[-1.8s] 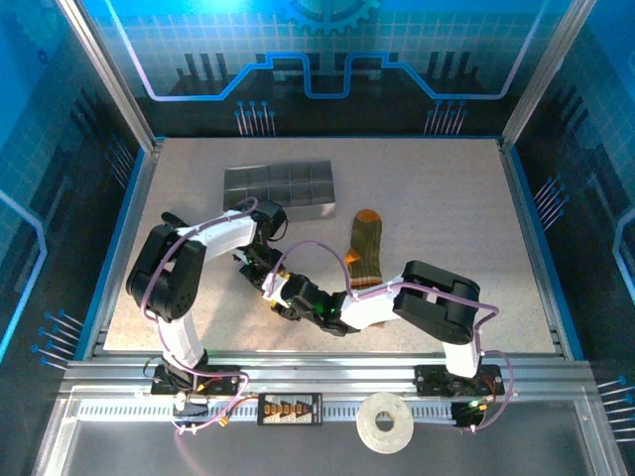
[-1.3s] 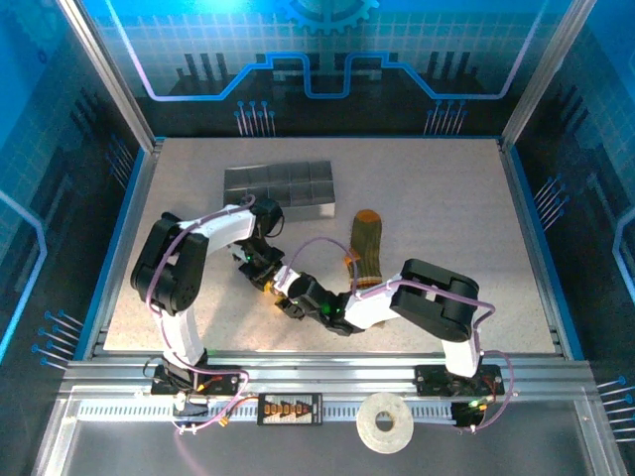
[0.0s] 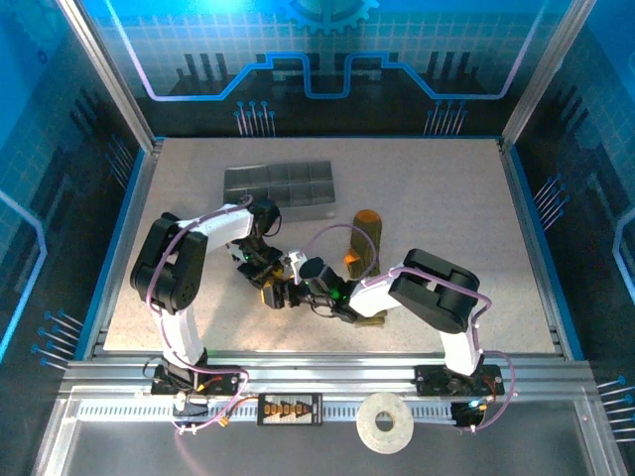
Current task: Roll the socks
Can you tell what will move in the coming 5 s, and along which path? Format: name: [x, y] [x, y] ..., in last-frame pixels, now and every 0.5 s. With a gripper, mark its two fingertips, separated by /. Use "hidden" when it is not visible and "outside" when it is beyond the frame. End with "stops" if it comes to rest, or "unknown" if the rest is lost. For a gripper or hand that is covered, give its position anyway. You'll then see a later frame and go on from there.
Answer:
brown rolled sock: [272, 292] [271, 290] [270, 289] [269, 288] [284, 248] [300, 209] [309, 200] [318, 198] stops
robot's left gripper: [267, 292]/[274, 286] [266, 292]/[274, 286] [254, 298]/[272, 279] [252, 297]/[269, 274] [229, 273]/[246, 245] [232, 279]/[249, 252] [229, 289]/[248, 263] [226, 295]/[245, 269] [225, 296]/[244, 270] [222, 289]/[241, 262] [212, 250]/[229, 234]
robot's right gripper: [265, 292]/[284, 283] [271, 289]/[280, 287] [273, 288]/[274, 288] [273, 287]/[274, 287] [294, 279]/[296, 278] [308, 226]/[310, 226] [321, 196]/[322, 197] [318, 196]/[320, 198] [323, 191]/[324, 193] [324, 200]/[324, 202] [324, 201]/[324, 202]

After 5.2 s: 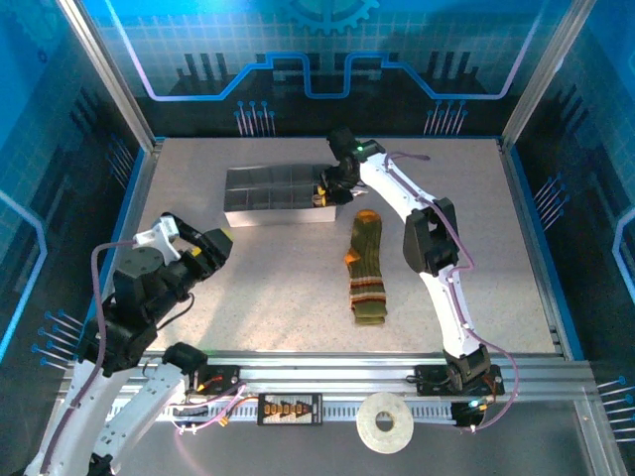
green and orange striped sock: [366, 267] [366, 267] [366, 267] [366, 267] [366, 267] [351, 269] [314, 276] [276, 283] stops
robot's left gripper: [207, 247]/[228, 233] [206, 246]/[227, 232] [208, 246]/[228, 232] [209, 246]/[229, 231] [215, 247]/[234, 230] [246, 265]/[264, 246] [242, 270]/[260, 251] [233, 282]/[251, 262] [233, 300]/[247, 280] [238, 313]/[248, 295] [244, 337]/[251, 319]
robot's right gripper: [323, 199]/[324, 202] [324, 188]/[330, 206] [330, 176]/[332, 181] [326, 199]/[328, 203] [331, 179]/[343, 192] [359, 257]/[376, 264] [326, 271]/[343, 278] [258, 285]/[275, 292] [258, 288]/[284, 290] [297, 307]/[308, 277] [307, 340]/[297, 316]

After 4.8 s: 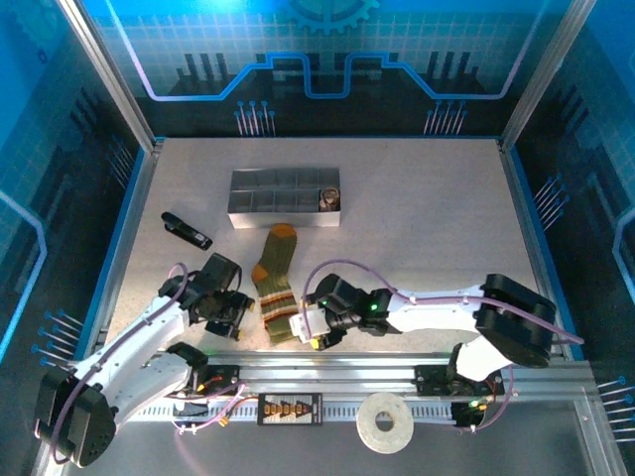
green and orange striped sock: [275, 284] [275, 284] [274, 281] [271, 277] [268, 273] stops
robot's left gripper: [242, 330]/[250, 312] [247, 333]/[252, 315] [248, 329]/[253, 311] [244, 325]/[250, 307] [250, 317]/[253, 306] [256, 312]/[258, 301] [249, 313]/[250, 305] [246, 311]/[248, 303] [248, 309]/[250, 301] [243, 298]/[246, 284] [244, 299]/[246, 283]
robot's right gripper: [313, 337]/[305, 308] [296, 335]/[290, 319] [286, 323]/[286, 322] [281, 320]/[281, 319] [277, 312]/[278, 311] [276, 311]/[277, 311] [275, 315]/[279, 305] [283, 324]/[278, 302] [274, 315]/[271, 305] [271, 307]/[271, 300] [267, 318]/[267, 312]

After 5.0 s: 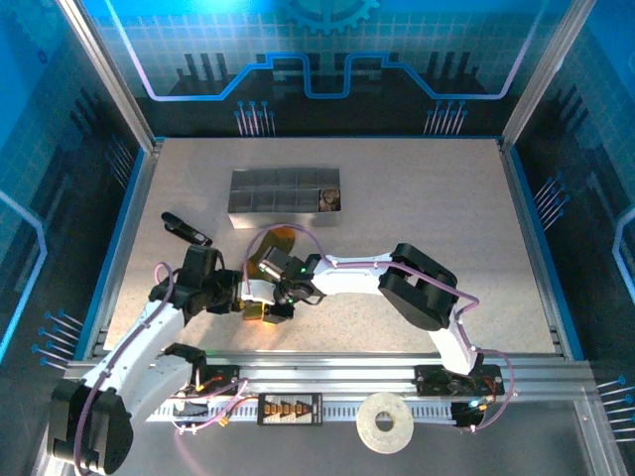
robot's left gripper: [244, 299]/[246, 282] [236, 322]/[240, 302] [241, 320]/[246, 302] [250, 318]/[255, 299] [254, 310]/[255, 307] [254, 310]/[255, 307] [253, 309]/[254, 306] [243, 314]/[250, 299] [234, 308]/[240, 290] [239, 305]/[242, 295] [240, 306]/[245, 292]
robot's right gripper: [267, 318]/[267, 311] [265, 314]/[266, 308] [265, 310]/[266, 305] [264, 311]/[266, 305] [271, 320]/[273, 304] [281, 320]/[279, 301] [269, 310]/[268, 303] [266, 305]/[267, 304] [260, 304]/[261, 303] stops

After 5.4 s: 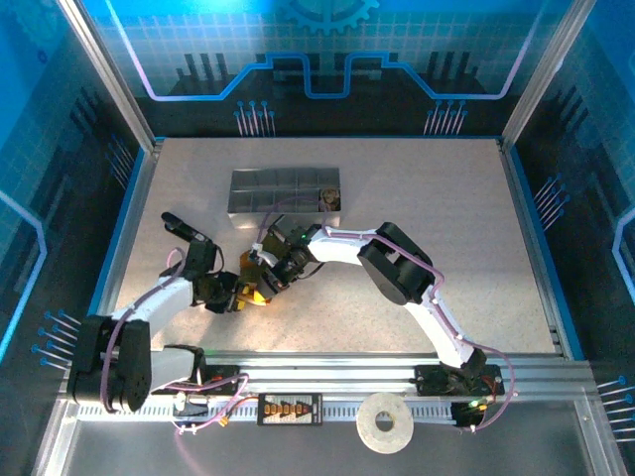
robot's left gripper: [244, 302]/[247, 294] [245, 302]/[247, 297] [245, 301]/[247, 298] [245, 301]/[246, 297] [237, 303]/[245, 291] [226, 301]/[235, 282] [237, 297]/[244, 281] [242, 296]/[246, 286] stops
robot's right gripper: [260, 301]/[261, 300] [264, 310]/[267, 300] [272, 316]/[269, 295] [263, 302]/[261, 295] [262, 297]/[262, 297] [260, 296]/[260, 296] [260, 294]/[260, 294] [261, 293]/[261, 293] [268, 300]/[270, 293] [273, 308]/[274, 289] [263, 298]/[263, 287]

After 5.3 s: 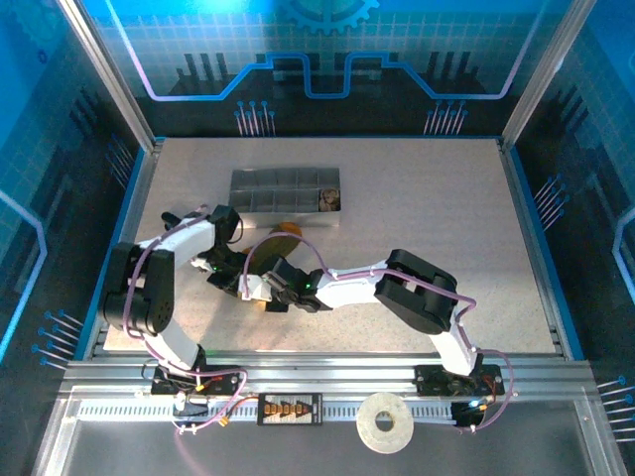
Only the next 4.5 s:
robot's left gripper: [240, 293]/[246, 286] [224, 299]/[236, 280] [236, 295]/[245, 276] [242, 288]/[247, 278] [245, 289]/[248, 284] [244, 294]/[246, 290] [243, 292]/[246, 288] [229, 302]/[240, 283] [227, 293]/[237, 270] [237, 295]/[245, 276]
robot's right gripper: [263, 291]/[263, 291] [261, 291]/[261, 290] [261, 288]/[261, 288] [261, 288]/[261, 287] [282, 313]/[286, 296] [258, 301]/[256, 281] [256, 293]/[256, 285] [254, 290]/[255, 289] stops

